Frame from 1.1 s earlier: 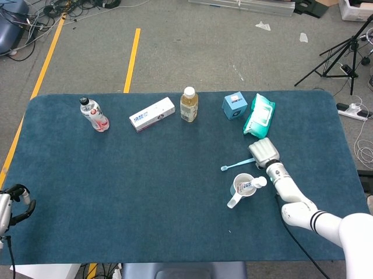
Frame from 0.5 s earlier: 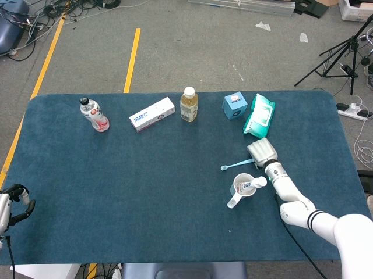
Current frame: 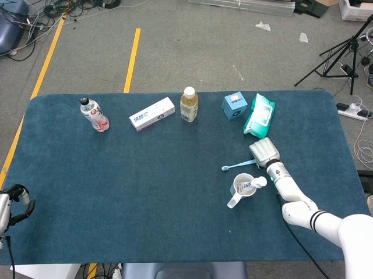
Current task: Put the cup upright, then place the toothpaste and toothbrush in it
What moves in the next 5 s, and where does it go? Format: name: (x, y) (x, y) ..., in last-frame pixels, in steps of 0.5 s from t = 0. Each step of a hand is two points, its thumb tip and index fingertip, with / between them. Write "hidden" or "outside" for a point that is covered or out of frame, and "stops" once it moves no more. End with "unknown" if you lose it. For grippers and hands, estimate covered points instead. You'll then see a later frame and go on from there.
light blue toothbrush: (245, 163) (249, 158) (251, 156) (256, 154) (268, 157) (277, 166) (275, 174) (266, 173) (262, 171) (263, 173) (265, 175)
right robot hand: (259, 162)/(254, 156) (265, 158)/(261, 151) (267, 156)/(263, 149) (274, 154)/(269, 147) (288, 157)/(284, 150) (297, 165)/(292, 158) (293, 172)/(287, 165) (283, 172)/(278, 164) (277, 169)/(272, 162) (277, 171)/(271, 164) (279, 173)/(273, 166)

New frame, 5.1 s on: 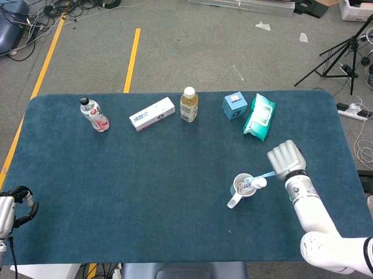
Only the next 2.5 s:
light blue toothbrush: (266, 176) (258, 177) (255, 177) stops
right robot hand: (279, 174)/(274, 166) (271, 174)/(266, 167) (266, 174)/(261, 167) (265, 173)/(252, 148) (297, 171)/(282, 136) (315, 183)/(307, 144)

